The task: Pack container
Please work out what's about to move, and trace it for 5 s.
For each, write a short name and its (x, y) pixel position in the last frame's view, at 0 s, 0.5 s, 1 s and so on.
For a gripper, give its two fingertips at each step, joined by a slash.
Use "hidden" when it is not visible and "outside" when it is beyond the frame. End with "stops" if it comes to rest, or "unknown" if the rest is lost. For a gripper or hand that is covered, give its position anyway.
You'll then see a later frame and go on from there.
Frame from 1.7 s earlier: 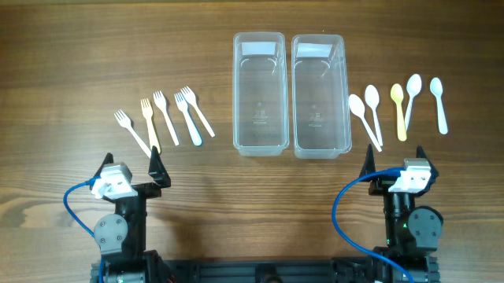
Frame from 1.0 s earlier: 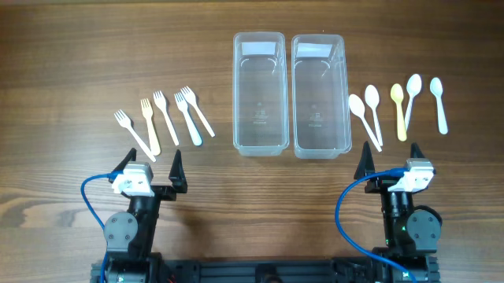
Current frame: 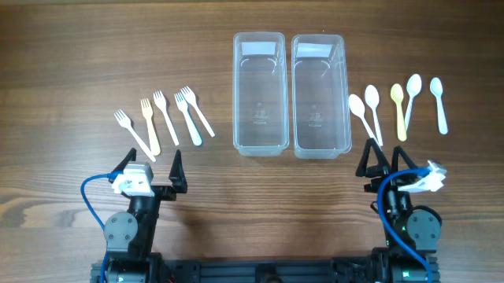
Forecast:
robot's right gripper: (371, 139)/(397, 147) (382, 138)/(416, 150) (380, 129)/(423, 138) (392, 47)/(446, 45) (390, 68)/(437, 66) (399, 74)/(444, 76) (398, 78)/(427, 77) (388, 96)/(408, 95) (397, 100)/(414, 100) (395, 101)/(412, 101) (391, 104)/(407, 104)

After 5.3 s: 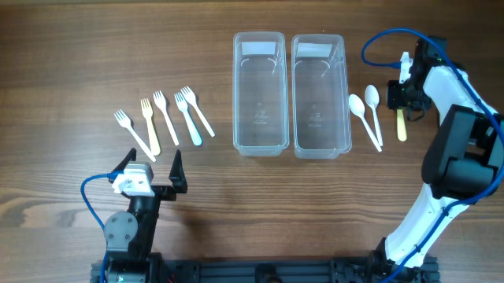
yellow plastic spoon: (399, 110) (398, 106) (386, 42) (348, 62) (320, 83) (326, 97) stops
robot's right gripper: (392, 104)/(404, 104) (397, 102)/(399, 102) (382, 34)/(385, 34) (324, 47)/(326, 46) (314, 78)/(317, 77) (311, 72)/(330, 68) (392, 57)/(413, 56) (381, 98)/(400, 98) (379, 108)/(395, 107) (371, 116)/(385, 114) (377, 112)/(378, 112)

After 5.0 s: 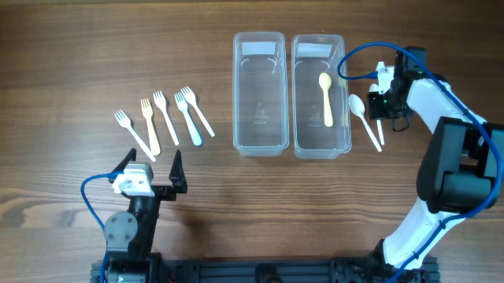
white plastic spoon: (377, 109) (388, 65) (348, 56) (317, 76) (303, 109) stops
white plastic spoon: (363, 118) (363, 118) (363, 118) (363, 118) (363, 118) (363, 118) (363, 118) (363, 118) (363, 118) (367, 109) (379, 55)
robot's right gripper: (377, 112)/(378, 112) (406, 45)/(406, 45) (335, 57)/(335, 57) (317, 84)/(318, 84) (309, 89)/(327, 86) (359, 76)/(380, 72) (379, 100)/(396, 96) (365, 118)/(378, 115) (361, 124)/(371, 121) (368, 120)/(369, 120) (390, 45)/(391, 45)

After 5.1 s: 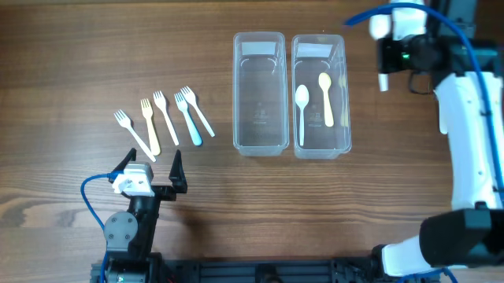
white plastic spoon: (381, 45) (317, 77) (311, 107) (317, 108) stops
wide-handled white plastic spoon: (441, 104) (441, 104) (441, 104) hidden (441, 104) (441, 104) (432, 93) (421, 79) (374, 50) (323, 60) (306, 80)
robot's right gripper: (373, 49)/(374, 49) (315, 80)/(316, 80) (307, 87)/(320, 83) (413, 52)/(441, 51) (455, 87)/(482, 91) (434, 100)/(455, 102) (431, 105)/(442, 106) (429, 103)/(431, 103) (366, 37)/(369, 37) (312, 69)/(314, 69) (304, 75)/(318, 72)

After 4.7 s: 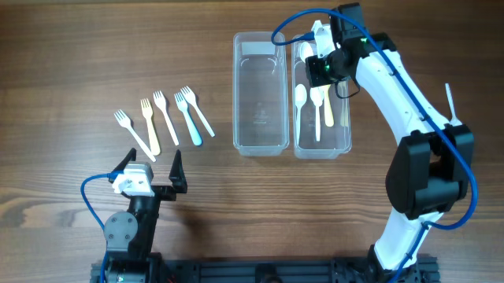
white plastic spoon: (299, 109) (313, 111) (318, 114) stops
white plastic spoon: (454, 116) (454, 116) (454, 116) (454, 116) (454, 116) (449, 113) (440, 106) (425, 86) (354, 53) (312, 90) (307, 100)
wide-handled white plastic spoon: (310, 71) (304, 86) stops
robot's right gripper: (310, 75)/(312, 74) (311, 67)/(326, 64) (449, 41)/(476, 41) (458, 110)/(482, 113) (445, 105)/(467, 106) (440, 109)/(460, 110) (446, 109)/(447, 109) (423, 75)/(424, 75) (349, 47)/(350, 47) (311, 84)/(320, 82) (312, 48)/(331, 44)

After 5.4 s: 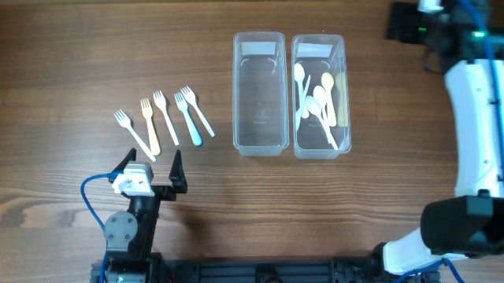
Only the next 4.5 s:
robot's left gripper: (135, 150)/(177, 152) (135, 150)/(177, 152) (117, 140)/(164, 141) (126, 46)/(176, 53) (147, 41)/(191, 47) (152, 74)/(191, 71) (151, 98)/(174, 92) (151, 104)/(170, 97) (147, 108)/(165, 102) (149, 113)/(168, 107)
robot's right gripper: (397, 16)/(444, 19) (453, 26)/(502, 37) stops

